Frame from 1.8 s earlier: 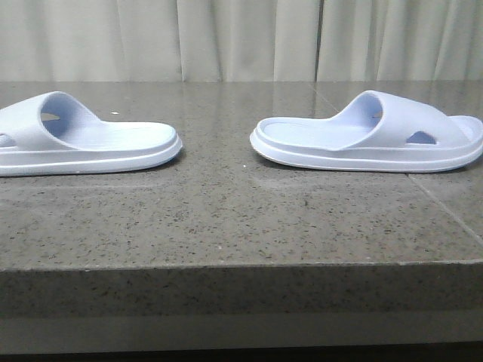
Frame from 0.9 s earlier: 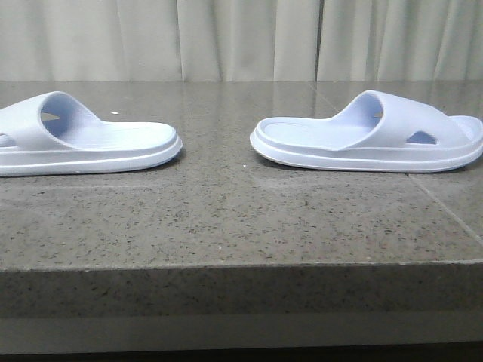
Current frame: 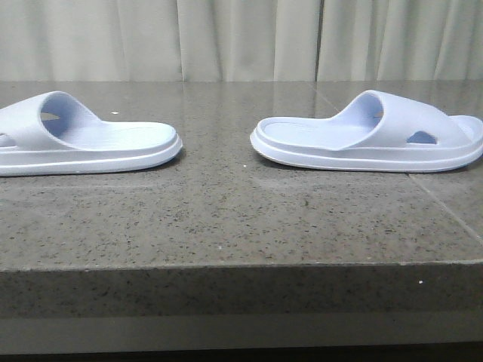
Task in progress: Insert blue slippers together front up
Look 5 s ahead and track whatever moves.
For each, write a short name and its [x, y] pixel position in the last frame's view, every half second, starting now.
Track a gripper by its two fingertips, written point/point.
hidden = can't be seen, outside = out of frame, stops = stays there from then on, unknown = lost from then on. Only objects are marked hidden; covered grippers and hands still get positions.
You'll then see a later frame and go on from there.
pale blue slipper: [77, 139] [77, 139] [77, 139] [77, 139] [79, 139] [81, 139] [83, 139] [90, 136] [97, 106] [104, 77] [112, 80]

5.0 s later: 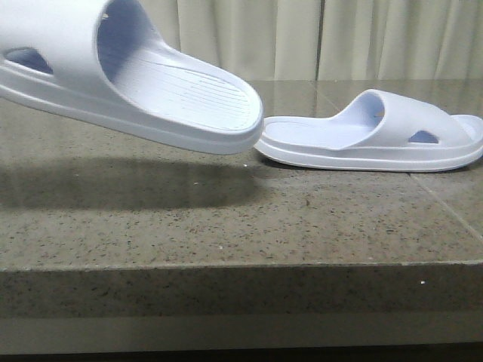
pale blue slipper: [112, 80] [112, 81] [111, 82] [111, 82] [111, 82] [112, 78] [113, 66] [149, 94] [177, 128] [184, 136] [190, 138]
pale blue slipper: [372, 138] [372, 138] [372, 138] [372, 136] [373, 130] [401, 92] [427, 57] [426, 48] [386, 66] [312, 94] [275, 106]
left gripper: outside outside outside outside outside outside outside [86, 78]/[71, 92] [90, 96]/[76, 110] [99, 113]/[85, 127] [104, 117]/[91, 131]
right gripper: outside outside outside [462, 117]/[480, 140] [457, 102]/[476, 122] outside outside outside [451, 29]/[468, 48] [396, 54]/[413, 70] [352, 74]/[368, 96]

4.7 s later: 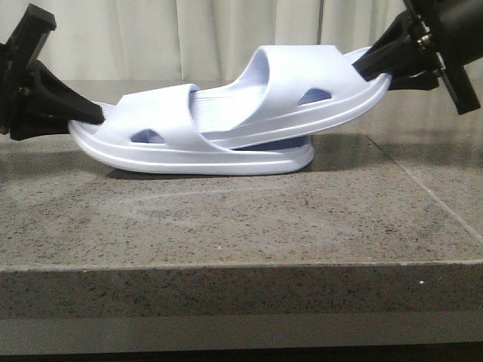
pale blue slipper: [189, 137] [192, 139] [195, 140] [199, 141] [203, 142] [204, 146] stops
pale blue slipper: [278, 104] [272, 107] [267, 110] [269, 111] stops
left gripper: [103, 116]/[89, 130] [105, 117]/[92, 131] [108, 118]/[94, 132] [112, 117]/[98, 132] [118, 114]/[101, 132] [128, 104]/[99, 142] [99, 72]/[52, 104] outside outside outside outside
right gripper: [356, 71]/[374, 86] [349, 77]/[364, 103] [342, 82]/[355, 120] [368, 72]/[396, 105] [411, 49]/[461, 68] [432, 16]/[476, 31] [437, 9]/[480, 24] outside outside outside outside

